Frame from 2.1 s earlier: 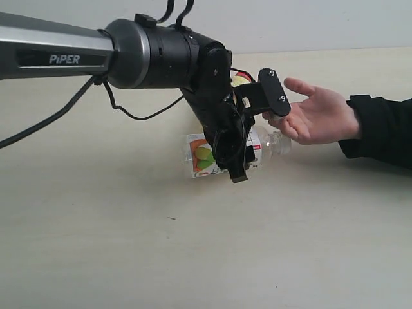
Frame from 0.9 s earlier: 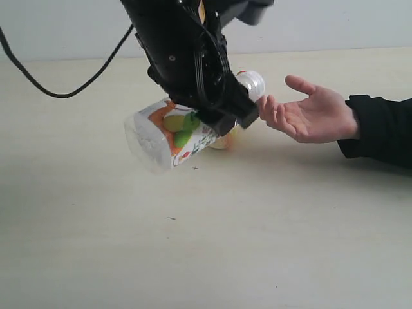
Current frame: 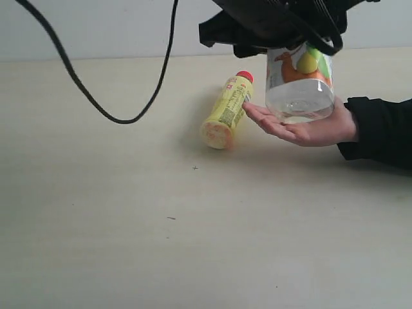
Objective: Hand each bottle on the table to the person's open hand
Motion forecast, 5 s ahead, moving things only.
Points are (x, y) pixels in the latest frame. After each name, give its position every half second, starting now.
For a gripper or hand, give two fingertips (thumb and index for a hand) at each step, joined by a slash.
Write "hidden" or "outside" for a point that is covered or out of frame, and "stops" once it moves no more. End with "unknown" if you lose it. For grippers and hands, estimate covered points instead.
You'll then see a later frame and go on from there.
clear bottle with fruit label: (300, 71) (308, 96) (301, 110) (299, 113) (300, 113) (301, 111) (311, 108) (404, 29) hidden hidden hidden
person's hand: (290, 80)/(245, 106) (291, 83)/(246, 107) (293, 86)/(249, 109) (293, 88)/(249, 111) (293, 88)/(251, 109) (295, 89)/(257, 100) (309, 82)/(290, 88) (398, 13)/(389, 6) outside outside outside
robot's left gripper: (273, 49)/(328, 35) (289, 85)/(335, 75) (278, 104)/(317, 92) (275, 110)/(320, 97) (273, 108)/(323, 96) (276, 62)/(321, 52) (244, 72)/(245, 72) (147, 167)/(148, 168) (31, 178)/(32, 179) outside outside

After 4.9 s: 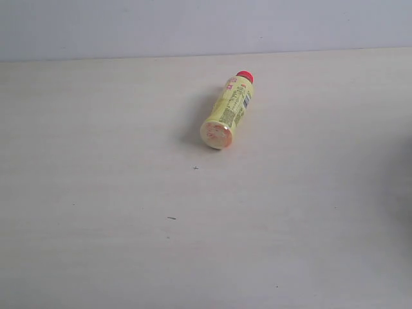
robot's left gripper: outside outside outside outside outside outside outside outside (67, 1)/(68, 2) (150, 28)/(188, 35) (184, 32)/(218, 41)

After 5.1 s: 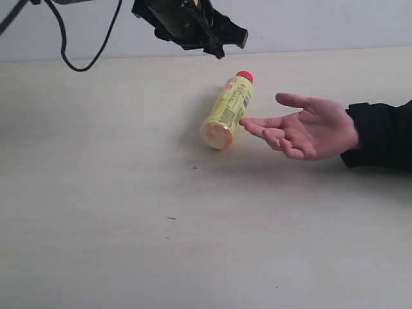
yellow bottle with red cap: (229, 110) (229, 110) (229, 110) (229, 110) (228, 110) (226, 110) (224, 109) (217, 92) (209, 74) (213, 63) (262, 83)
robot's left gripper: (186, 43)/(219, 52) (192, 61)/(223, 69) (194, 69)/(224, 77) (201, 81)/(236, 90) (209, 87)/(242, 97) (209, 96)/(242, 107) (208, 106)/(241, 117) (209, 110)/(238, 120) (198, 100)/(229, 108) (193, 66)/(231, 70) (233, 70)/(279, 71)

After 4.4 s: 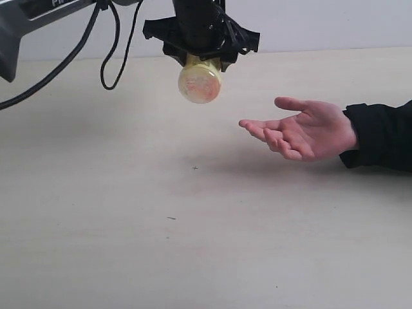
yellow bottle with red cap: (203, 59) (252, 79) (301, 98) (323, 107) (313, 114) (304, 121) (302, 123) (303, 124) stops
person's hand: (276, 101)/(239, 123) (276, 101)/(240, 123) (276, 101)/(240, 122) (277, 98)/(241, 120) (278, 98)/(242, 119) (280, 98)/(243, 118) (281, 98)/(245, 116) (283, 98)/(248, 114) (284, 98)/(251, 111) (287, 98)/(259, 107) (289, 98)/(261, 107)
robot's left gripper: (187, 65)/(225, 70) (225, 68)/(270, 70) (268, 95)/(317, 92) (302, 120)/(348, 108) (297, 130)/(338, 112) (292, 140)/(332, 124) (286, 137)/(325, 122) (288, 140)/(327, 126) (285, 140)/(329, 123) (282, 141)/(330, 124) (284, 128)/(335, 110)

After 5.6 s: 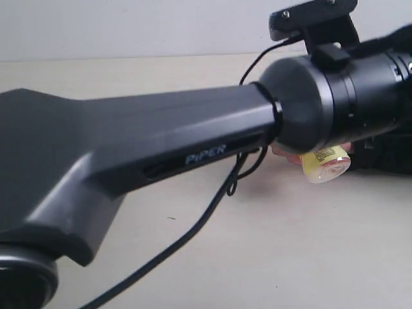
person's hand: (291, 98)/(261, 107) (294, 97)/(260, 108) (302, 69)/(259, 104) outside outside outside outside outside outside outside outside
robot's left gripper: (277, 96)/(327, 82) (296, 10)/(297, 10) outside outside outside outside outside outside outside outside outside

